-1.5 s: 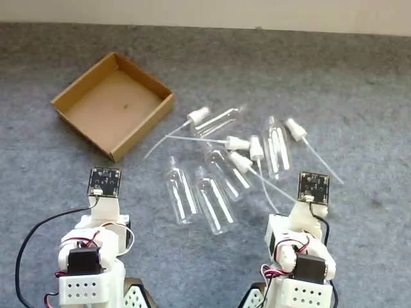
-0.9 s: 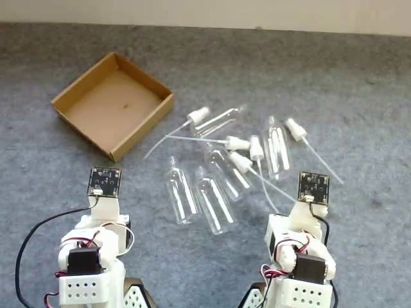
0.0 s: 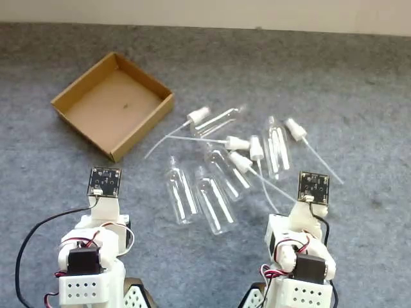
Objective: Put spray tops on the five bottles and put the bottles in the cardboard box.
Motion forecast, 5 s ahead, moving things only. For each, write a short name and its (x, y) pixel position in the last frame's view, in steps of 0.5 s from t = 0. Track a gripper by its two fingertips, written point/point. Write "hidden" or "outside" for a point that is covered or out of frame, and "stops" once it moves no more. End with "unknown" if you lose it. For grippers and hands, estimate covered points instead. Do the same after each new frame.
left gripper: (105, 218)/(112, 218) (105, 218)/(112, 218) (106, 211)/(113, 211) (110, 185)/(118, 185) (129, 170)/(139, 172) (155, 179)/(179, 178) (159, 195)/(212, 185) (156, 195)/(209, 183) (153, 195)/(206, 181) (151, 196)/(202, 181) (152, 200)/(195, 188)

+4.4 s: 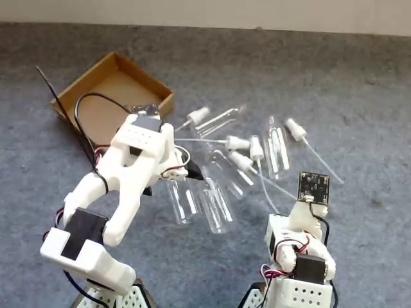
clear plastic bottle: (182, 192) (176, 194) (171, 197) (164, 193) (156, 178) (151, 168) (159, 176) (158, 175) (156, 171) (154, 162) (155, 158)
left gripper: (150, 195)/(204, 180) (151, 199)/(196, 187) (153, 202)/(189, 193) (150, 199)/(181, 193) (142, 184)/(173, 182) (136, 172)/(169, 172) (145, 169)/(182, 172) (143, 170)/(179, 177) (141, 166)/(177, 173) (139, 157)/(179, 158) (139, 153)/(181, 152)

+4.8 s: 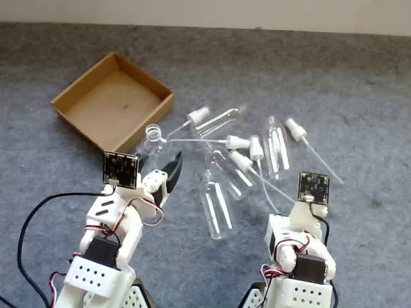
clear plastic bottle: (155, 157) (155, 159) (155, 160) (157, 163) (165, 170) (171, 175) (173, 176) (173, 176) (173, 176) (175, 176) (181, 178)
left gripper: (139, 153)/(181, 151) (139, 154)/(181, 153) (139, 155)/(181, 154) (141, 158)/(182, 158) (148, 162)/(187, 169) (154, 164)/(192, 174) (155, 164)/(193, 175) (155, 164)/(193, 175) (155, 164)/(193, 175) (158, 165)/(195, 176) (163, 167)/(201, 180)
right gripper: (295, 219)/(302, 219) (304, 202)/(310, 202) (312, 185)/(319, 186) (320, 167)/(328, 168) (323, 150)/(333, 150) (304, 146)/(320, 141) (291, 135)/(310, 126) (296, 125)/(311, 118) (301, 116)/(313, 111) (316, 95)/(327, 91) (346, 55)/(361, 53)

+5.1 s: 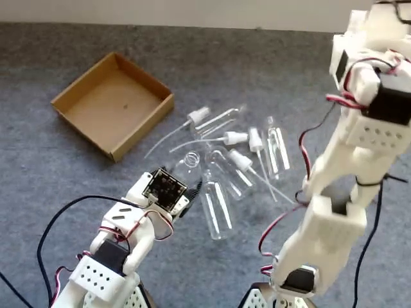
clear plastic bottle: (182, 178) (191, 186) (201, 194) (211, 202) (211, 202) (209, 200) (206, 196) stops
white spray top with tube: hidden hidden hidden (265, 117) (264, 130) (270, 131) (263, 132) (249, 135) (246, 138) (245, 139) (249, 136)
left gripper: (164, 167)/(202, 181) (176, 174)/(212, 191) (188, 181)/(222, 201) (200, 188)/(232, 210) (200, 188)/(232, 211) (198, 186)/(230, 208) (194, 183)/(227, 203) stops
right gripper: (352, 47)/(367, 45) (320, 67)/(337, 66) (287, 86)/(307, 87) (255, 105)/(277, 108) (255, 119)/(278, 123) (261, 120)/(286, 123) (253, 123)/(279, 125) (237, 127)/(263, 127) (235, 130)/(260, 130) (234, 130)/(258, 131) (238, 127)/(264, 127)

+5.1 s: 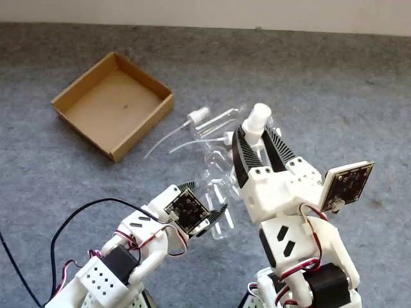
clear plastic bottle: (209, 195) (209, 190) (210, 185) (211, 180) (210, 180) (210, 180) (196, 168) (167, 151) (147, 141) (139, 138) (141, 135)
white spray top with tube: (249, 135) (249, 138) (248, 140) (247, 142) (242, 150) (236, 158) (219, 142) (175, 119) (143, 106) (131, 102) (131, 99)
left gripper: (195, 183)/(227, 204) (196, 176)/(230, 198) (197, 169)/(232, 193) (198, 162)/(234, 187) (199, 162)/(234, 187) (199, 162)/(234, 187) (183, 153)/(222, 169) (152, 142)/(191, 145) (131, 136)/(170, 132) (124, 133)/(162, 126) (125, 130)/(165, 122)
right gripper: (239, 126)/(265, 126) (239, 129)/(264, 129) (238, 132)/(262, 132) (238, 134)/(261, 135) (231, 152)/(260, 144) (224, 169)/(258, 152) (272, 149)/(308, 147) (268, 154)/(297, 156) (234, 167)/(248, 166) (218, 168)/(225, 167) (204, 173)/(210, 171)

